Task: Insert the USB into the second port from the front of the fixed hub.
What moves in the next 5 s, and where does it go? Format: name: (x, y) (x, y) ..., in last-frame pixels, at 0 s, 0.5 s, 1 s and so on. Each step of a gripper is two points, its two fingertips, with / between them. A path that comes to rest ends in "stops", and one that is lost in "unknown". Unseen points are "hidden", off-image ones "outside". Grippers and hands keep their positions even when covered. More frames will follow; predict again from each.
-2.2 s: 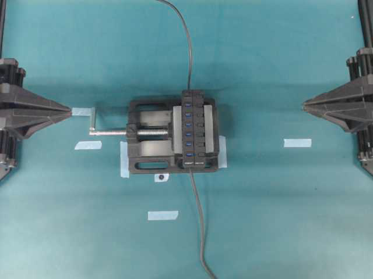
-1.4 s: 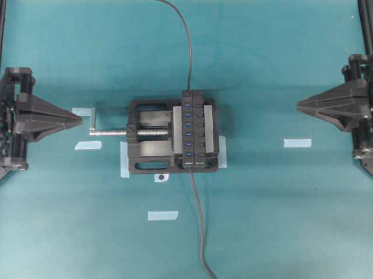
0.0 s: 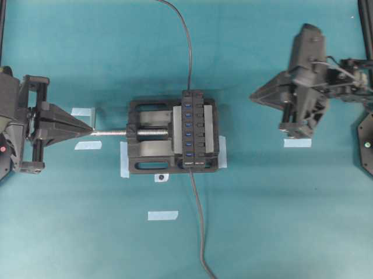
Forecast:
robot's right gripper: (254, 97)/(254, 97) (234, 97)/(234, 97) (220, 92)/(220, 92) (209, 91)/(209, 91) (203, 91)/(203, 91) (202, 89)/(202, 89) (198, 91)/(199, 82) (194, 103)/(200, 70) (187, 103)/(193, 70) (185, 102)/(191, 71) (186, 96)/(189, 78)

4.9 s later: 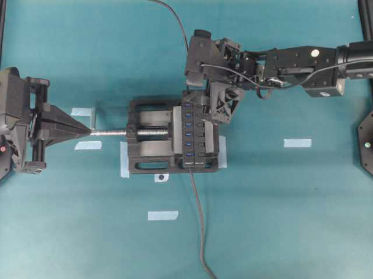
black USB plug with cable: (188, 94) (187, 94) (186, 94) (186, 93) (185, 89) (184, 87) (185, 99) (186, 112) (187, 122) (188, 129) (189, 135)
robot's right gripper: (186, 97)/(190, 77) (186, 97)/(188, 82) (187, 92)/(187, 89) (186, 92)/(187, 89) (185, 87)/(186, 84) (185, 84)/(186, 81) (187, 96)/(188, 93) (187, 112)/(187, 109) (190, 121)/(190, 118) (189, 127)/(189, 124) (190, 134)/(190, 131)

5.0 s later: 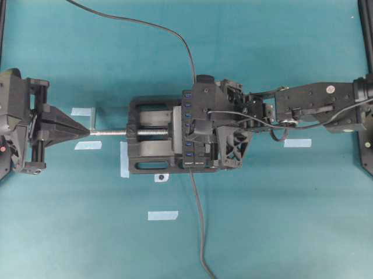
robot's right gripper: (190, 134)/(190, 131) (189, 136)/(189, 133) (189, 138)/(189, 136) (190, 139)/(190, 136) (190, 141)/(190, 138) (191, 141)/(191, 138) (193, 142)/(193, 139) (195, 143)/(196, 140) (196, 143)/(196, 141) (195, 143)/(195, 141) (195, 147)/(195, 138)

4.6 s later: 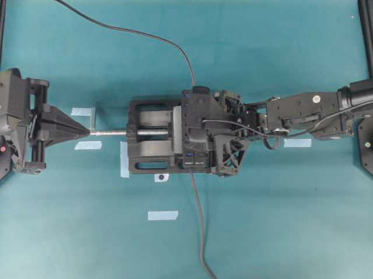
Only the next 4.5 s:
robot's right gripper: (195, 143)/(195, 140) (195, 150)/(196, 136) (195, 159)/(197, 128) (193, 157)/(195, 127) (195, 154)/(197, 122) (204, 151)/(206, 119) stops

